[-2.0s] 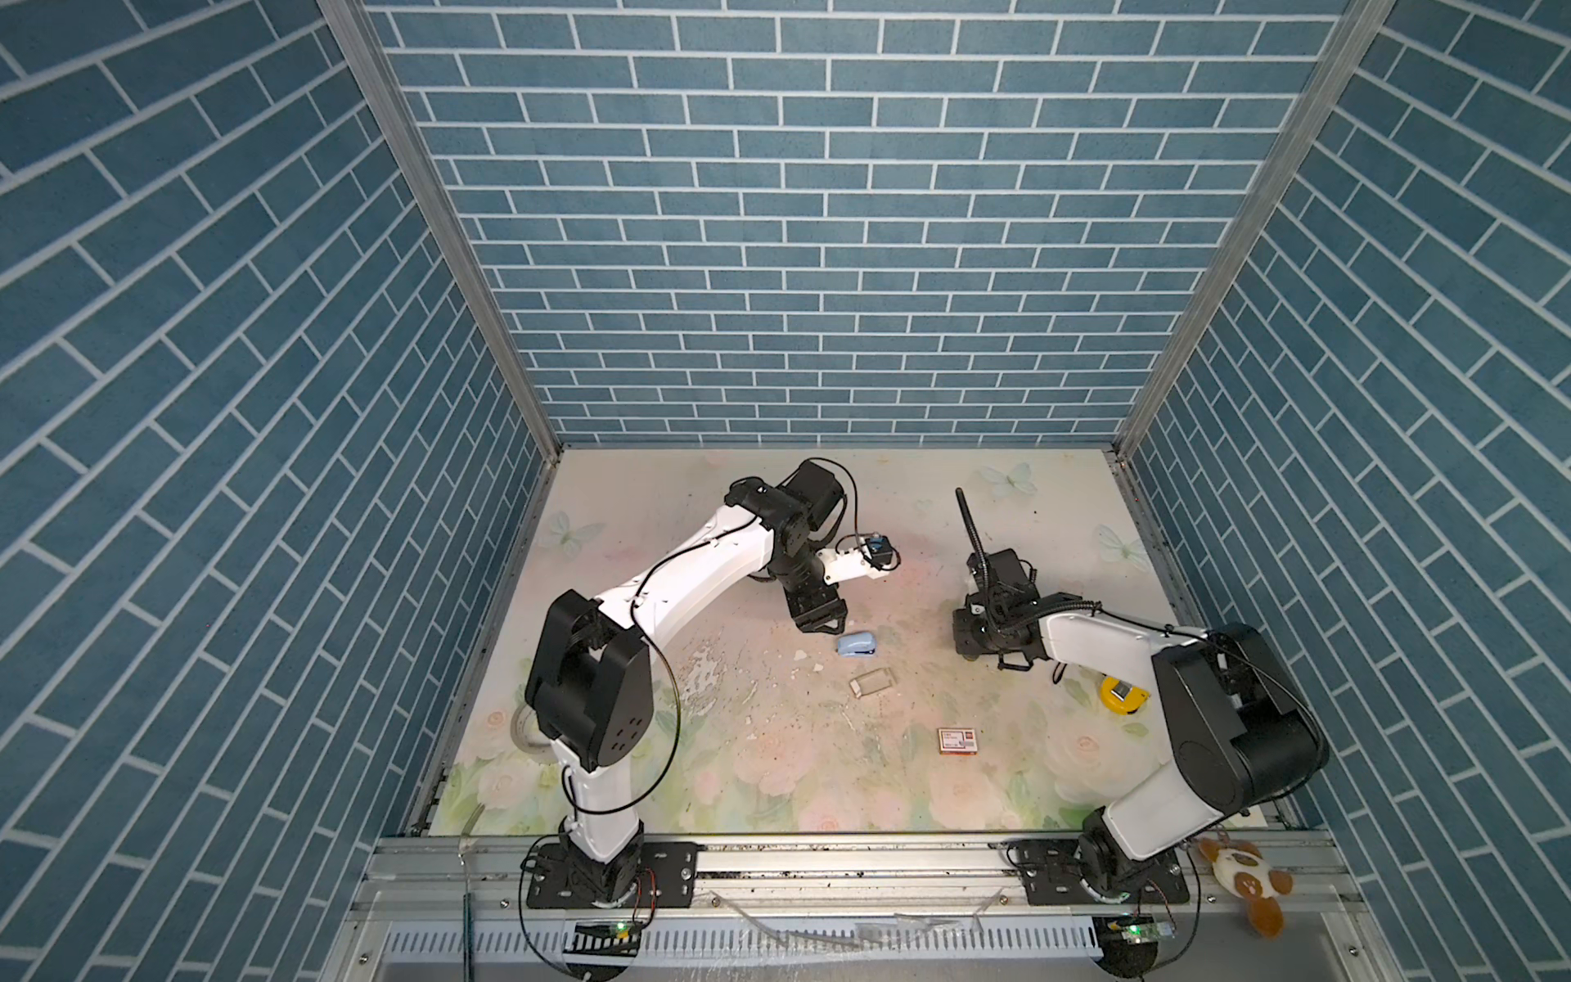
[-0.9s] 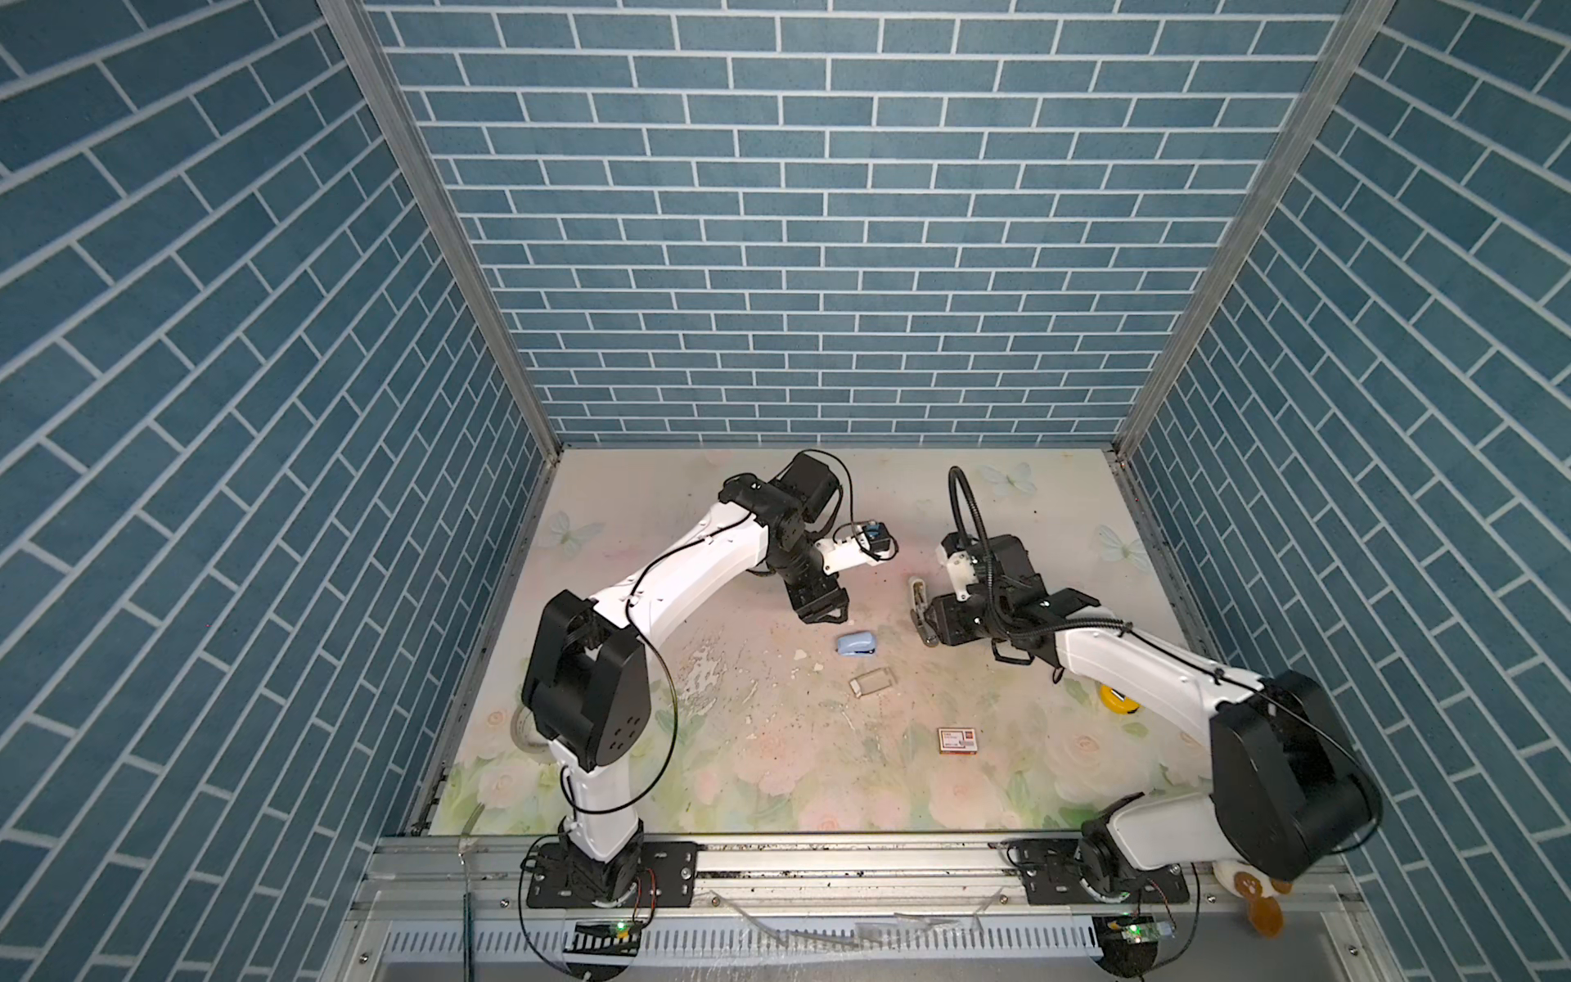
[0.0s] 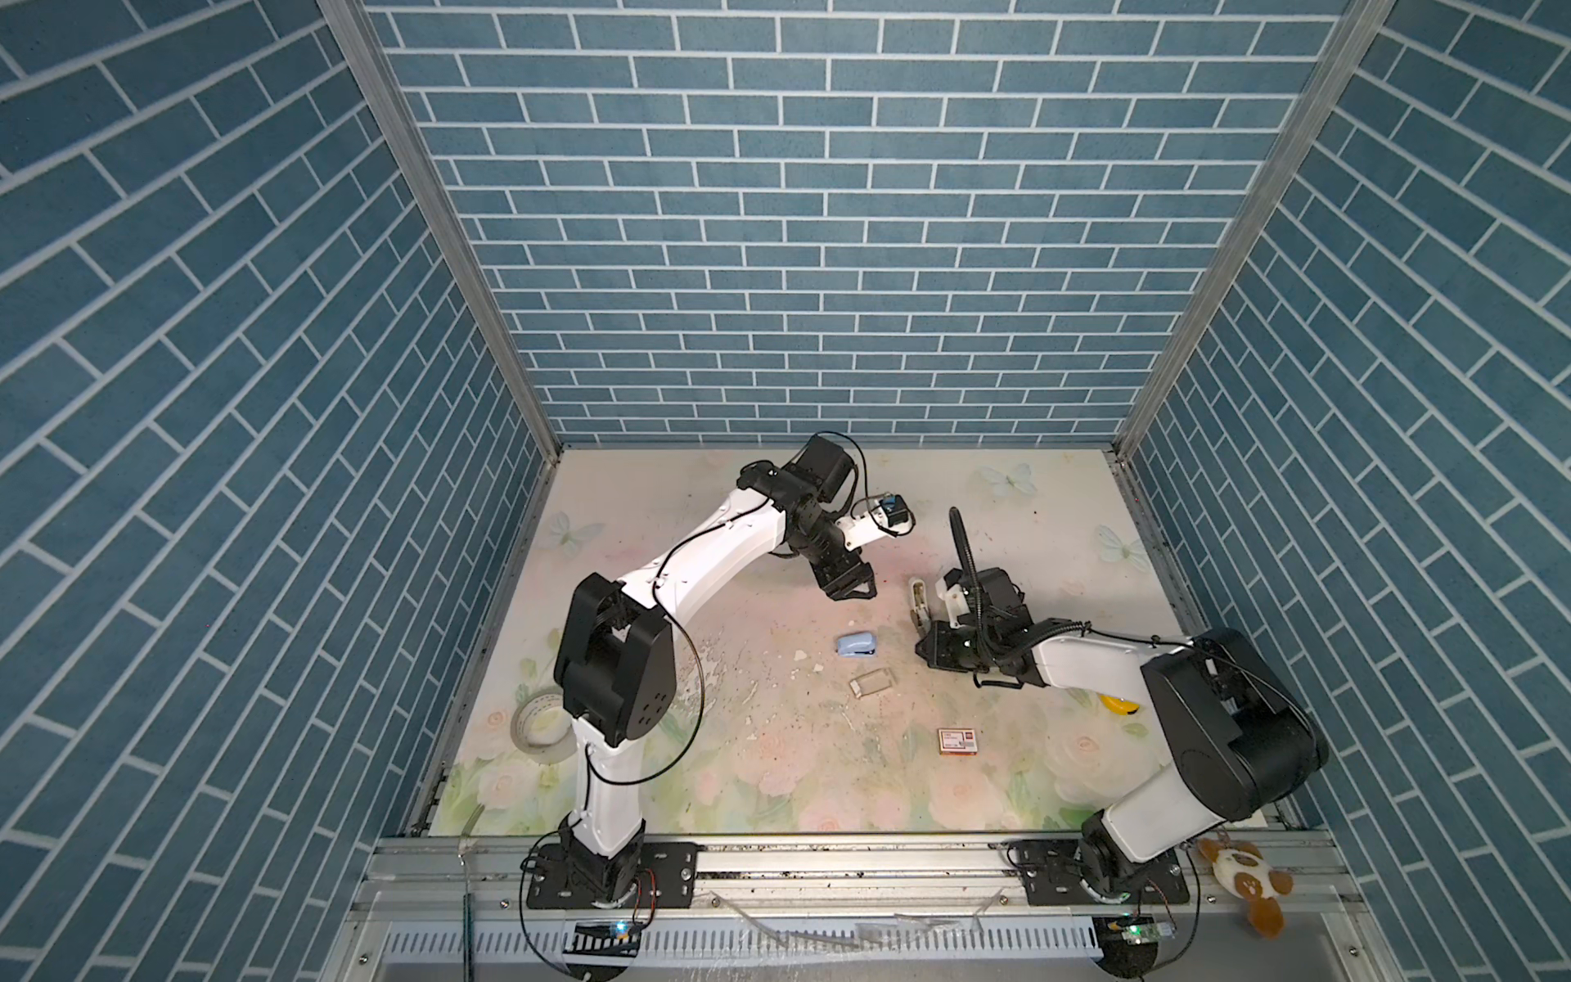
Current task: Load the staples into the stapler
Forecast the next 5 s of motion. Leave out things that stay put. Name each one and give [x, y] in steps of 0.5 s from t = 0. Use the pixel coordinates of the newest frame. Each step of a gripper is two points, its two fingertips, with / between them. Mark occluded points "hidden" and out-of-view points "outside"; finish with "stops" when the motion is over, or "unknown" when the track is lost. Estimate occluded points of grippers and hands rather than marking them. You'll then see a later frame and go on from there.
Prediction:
robot's left gripper: [858, 564]/[872, 594] [865, 572]/[876, 602] [880, 587]/[889, 617] [894, 588]/[902, 616] [894, 588]/[900, 612] [898, 592]/[903, 609] [903, 593]/[906, 605] [907, 592]/[909, 603] [914, 590]/[916, 601] [934, 591]/[935, 602] [940, 593]/[941, 604]
robot's right gripper: [917, 649]/[922, 649] [934, 636]/[939, 637] [937, 625]/[942, 626] [973, 623]/[980, 625] [962, 610]/[967, 612] [954, 610]/[958, 612] stops

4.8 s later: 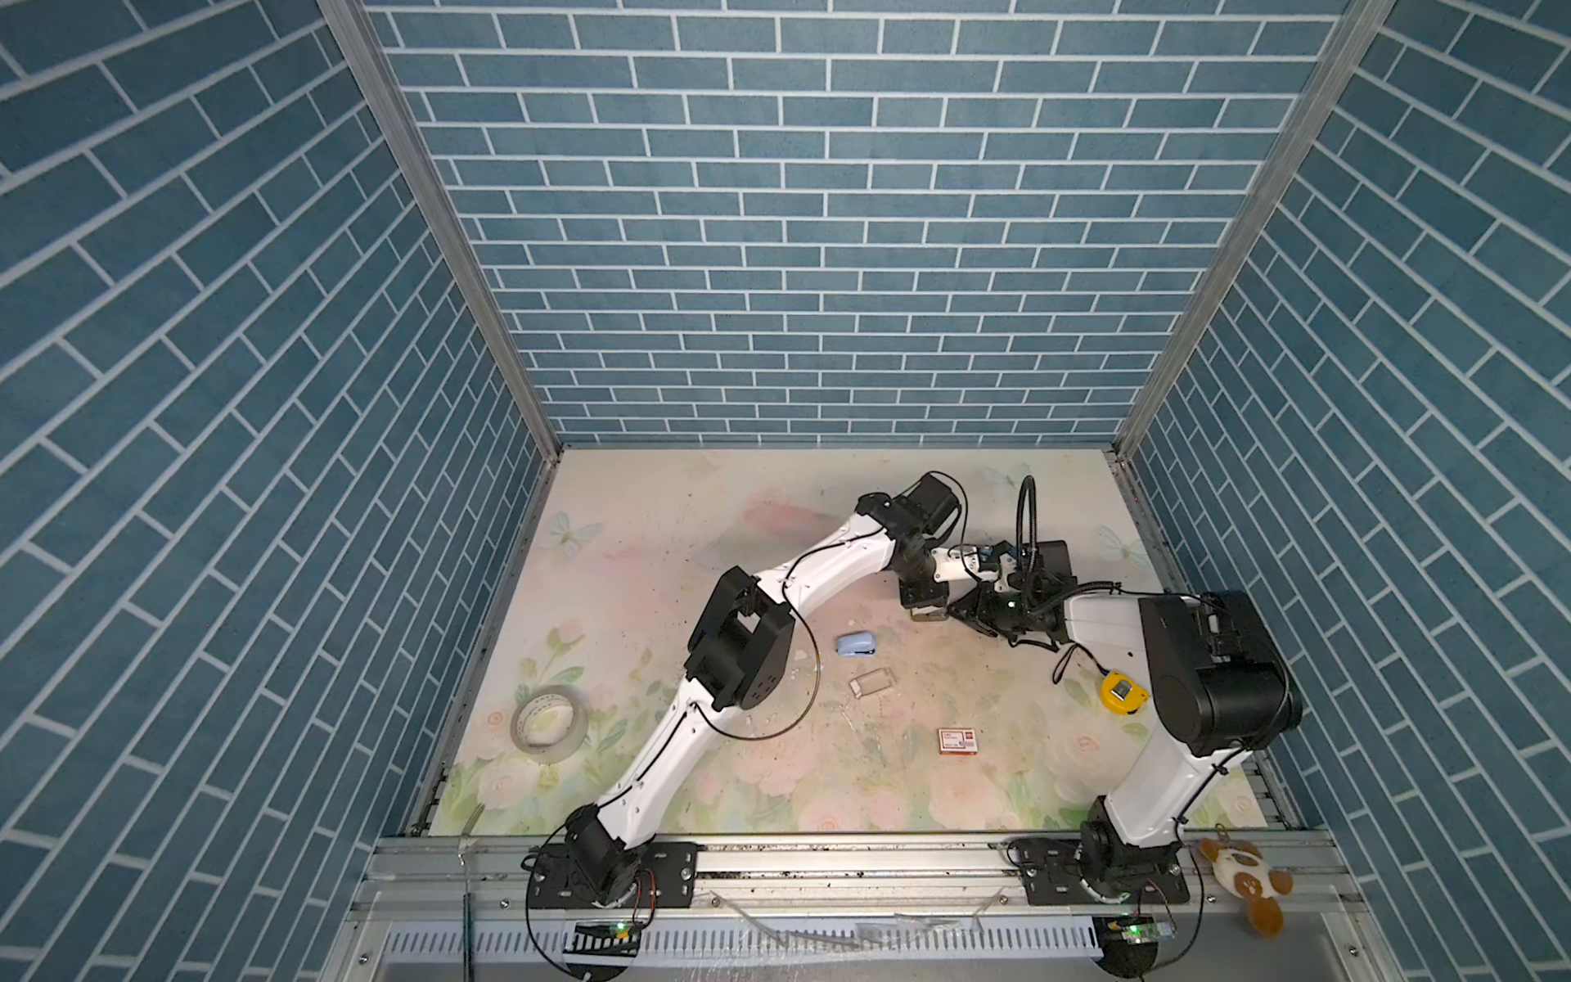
beige and gray stapler: [928, 611] [928, 611] [930, 609] [931, 609] [933, 609] [933, 609] [930, 607] [914, 600] [895, 595] [871, 592] [864, 592]
robot's left gripper: [939, 592]/[940, 603] [940, 594]/[941, 605] [945, 599]/[945, 610] [945, 601]/[944, 613] [946, 605]/[945, 616] [945, 605]/[943, 616] [943, 602]/[942, 613] [924, 593]/[924, 604] [907, 585]/[907, 596] [883, 581]/[883, 592] [878, 583]/[877, 593]
robot's right gripper: [947, 610]/[950, 612] [966, 609]/[969, 611] [995, 608]/[998, 610] [1013, 624]/[1016, 626] [1016, 631]/[1019, 634] [1015, 637]/[1019, 639] [1016, 638]/[1019, 641] [1017, 635]/[1020, 637] [1017, 638]/[1020, 641] [1018, 646]/[1022, 649] [1019, 658]/[1022, 661]

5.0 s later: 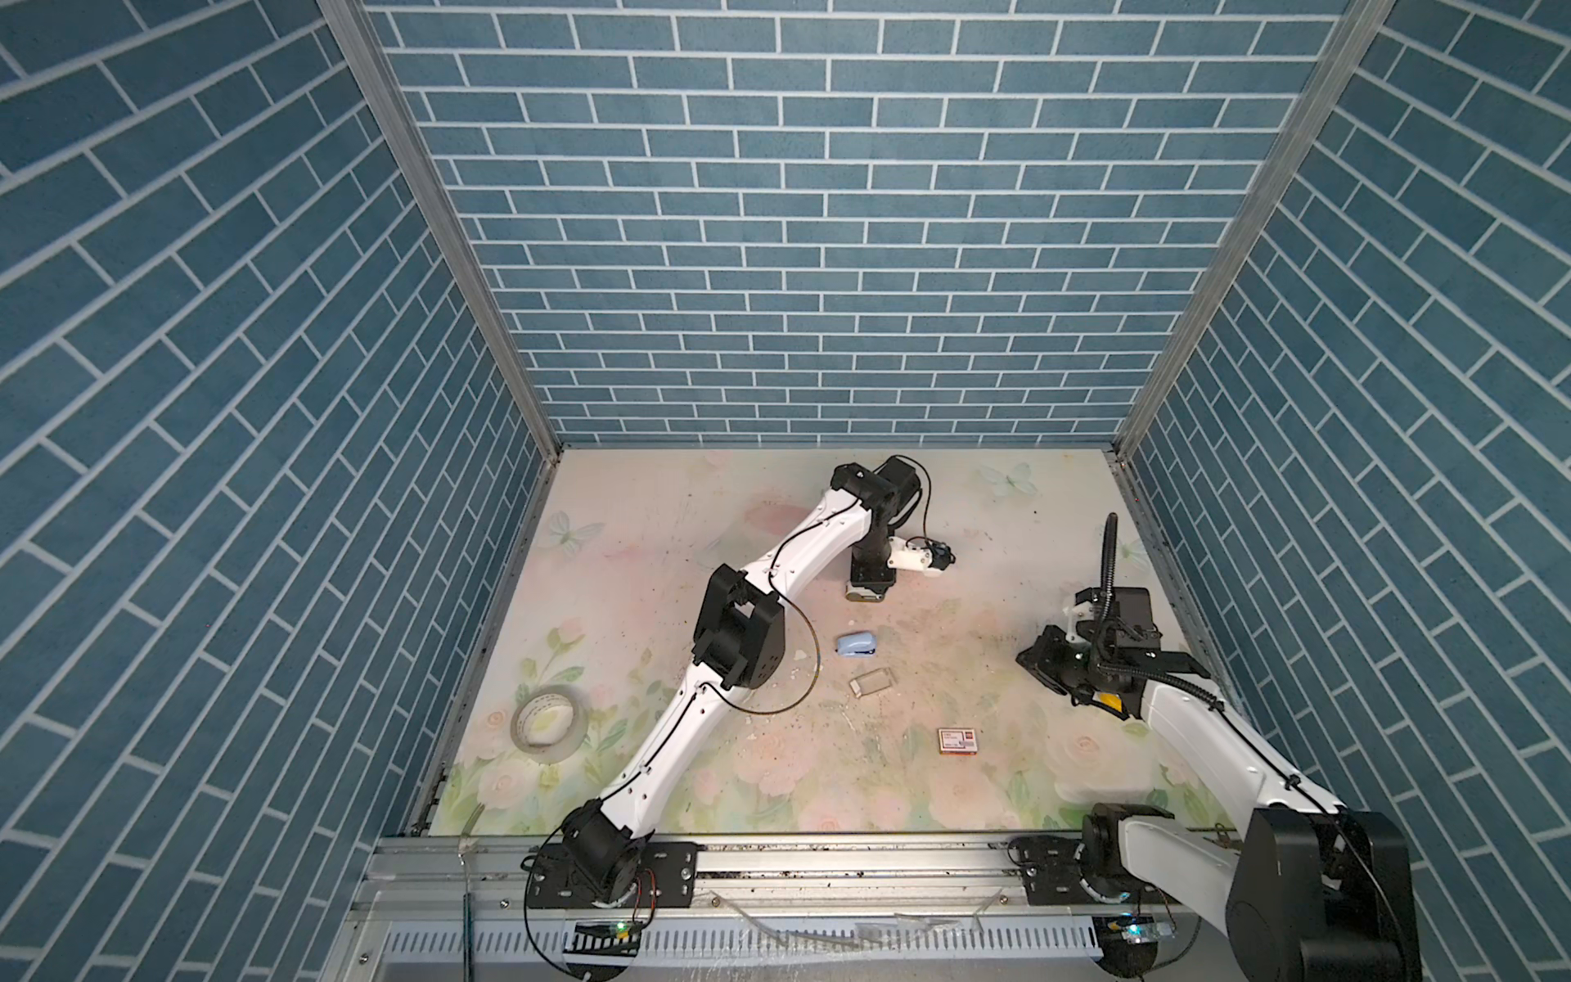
robot's left gripper: [878, 583]/[877, 593] [877, 583]/[877, 593] [877, 584]/[876, 594] [878, 581]/[877, 591] [861, 562]/[861, 572] stops

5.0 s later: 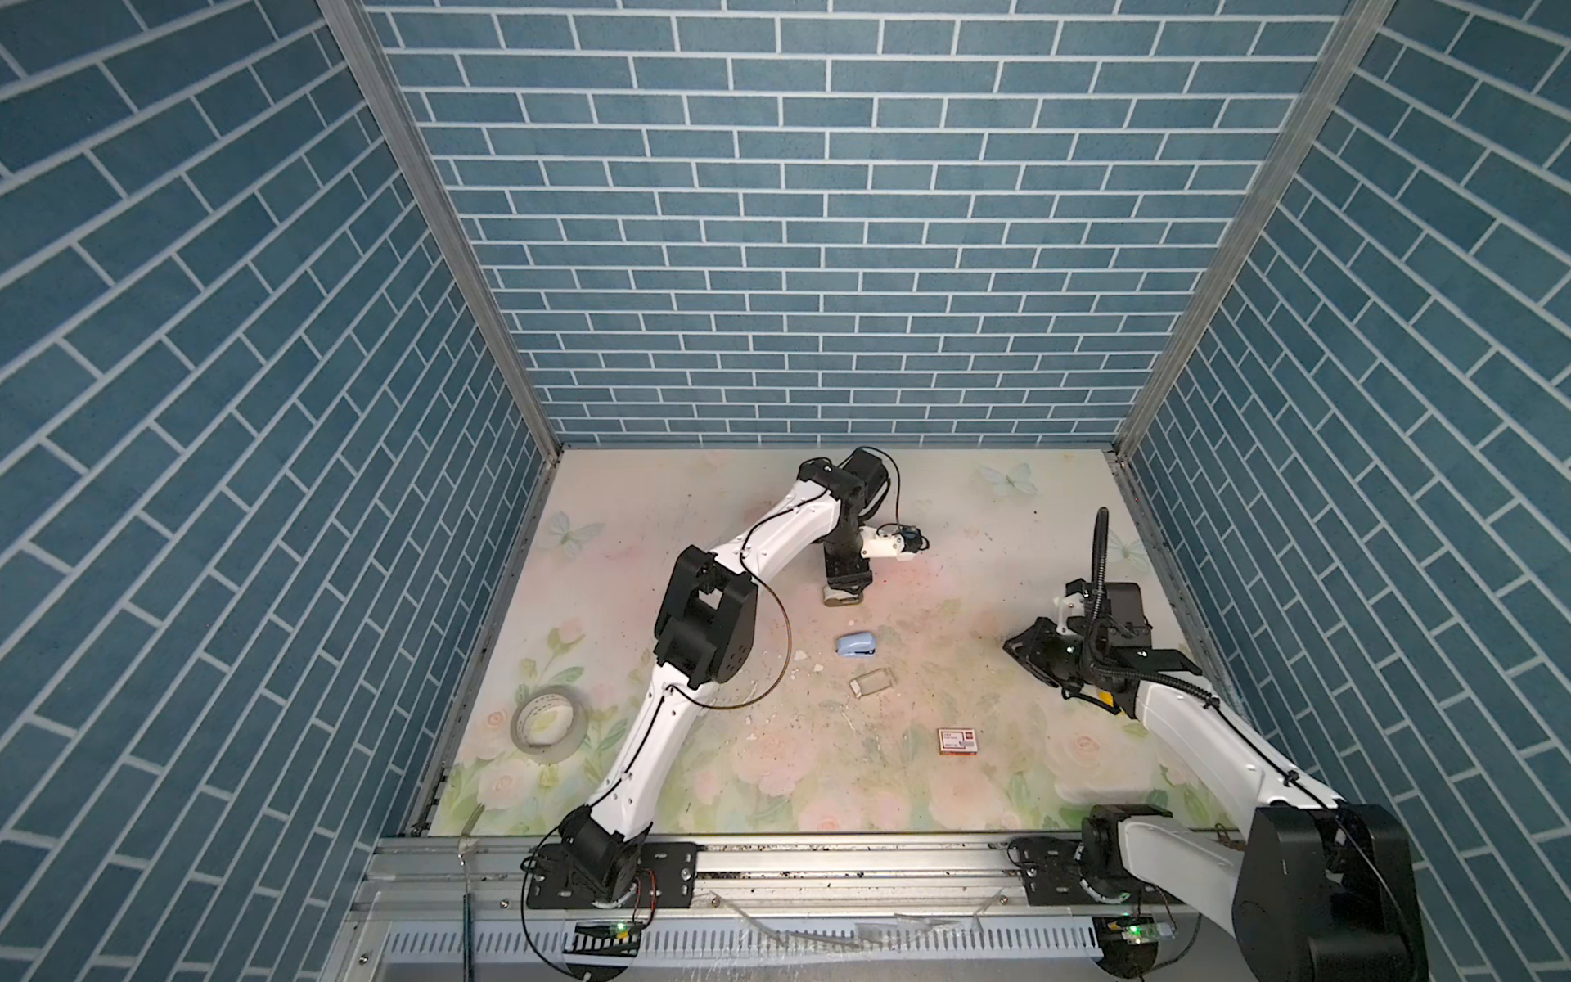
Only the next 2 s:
robot's left gripper: [852, 562]/[856, 591] [848, 567]/[850, 602] [833, 536]/[845, 575] [693, 551]/[740, 572] [641, 572]/[697, 582]
robot's right gripper: [1004, 645]/[1012, 651] [960, 626]/[965, 630] [976, 589]/[1000, 601] [1017, 572]/[1074, 582] [1051, 583]/[1111, 595]

